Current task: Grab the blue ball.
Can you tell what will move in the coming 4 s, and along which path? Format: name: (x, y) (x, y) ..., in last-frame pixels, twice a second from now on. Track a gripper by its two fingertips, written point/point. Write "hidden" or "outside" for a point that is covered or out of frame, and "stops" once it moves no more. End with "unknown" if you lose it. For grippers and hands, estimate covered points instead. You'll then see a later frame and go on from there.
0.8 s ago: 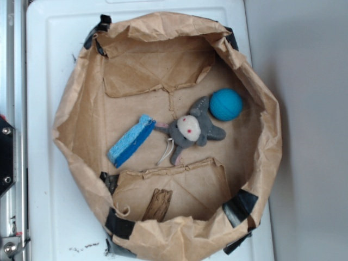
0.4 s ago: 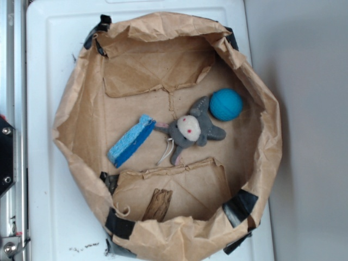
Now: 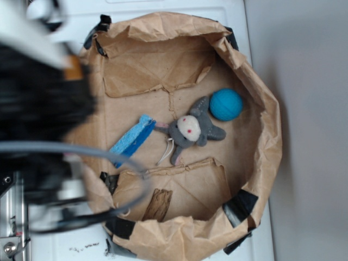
gray plush animal: (191, 129) hidden hidden hidden (191, 129) hidden hidden hidden (182, 134)
black robot gripper: (68, 166)/(68, 103) (179, 159)/(180, 98) (180, 159)/(181, 98) (189, 156)/(190, 96) (209, 140)/(207, 86) (221, 133)/(219, 83) (227, 131)/(227, 84) (230, 128)/(232, 86) (228, 125)/(227, 90)

